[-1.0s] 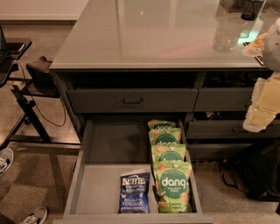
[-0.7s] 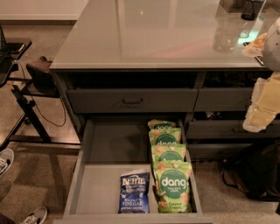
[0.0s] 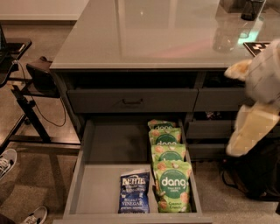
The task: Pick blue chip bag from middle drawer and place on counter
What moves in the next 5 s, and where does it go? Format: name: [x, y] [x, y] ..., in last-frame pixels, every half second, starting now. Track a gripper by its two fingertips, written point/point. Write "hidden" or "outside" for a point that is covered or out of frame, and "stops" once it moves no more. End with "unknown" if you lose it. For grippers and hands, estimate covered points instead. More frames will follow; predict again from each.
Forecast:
robot gripper: [233, 153]/[227, 73] [192, 181]/[189, 115] [161, 203]/[164, 150] [147, 205]/[153, 157] [133, 206]/[143, 165] [133, 205]/[143, 164] [135, 201]/[145, 164] [133, 205]/[144, 167] [131, 210]/[141, 173] [131, 211]/[142, 175] [131, 210]/[141, 179]

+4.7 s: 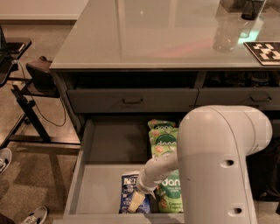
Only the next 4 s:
blue chip bag: [135, 193] [135, 194] [136, 195] [137, 196] [140, 197] [143, 198] [145, 180] [149, 151] [156, 120]
robot gripper: [131, 211]/[142, 175] [131, 209]/[140, 181] [132, 206]/[139, 187] [133, 205]/[139, 192] [135, 206]/[141, 194] [138, 207]/[143, 196] [140, 189]/[145, 179] [143, 161]/[149, 152] [150, 129]/[156, 121]

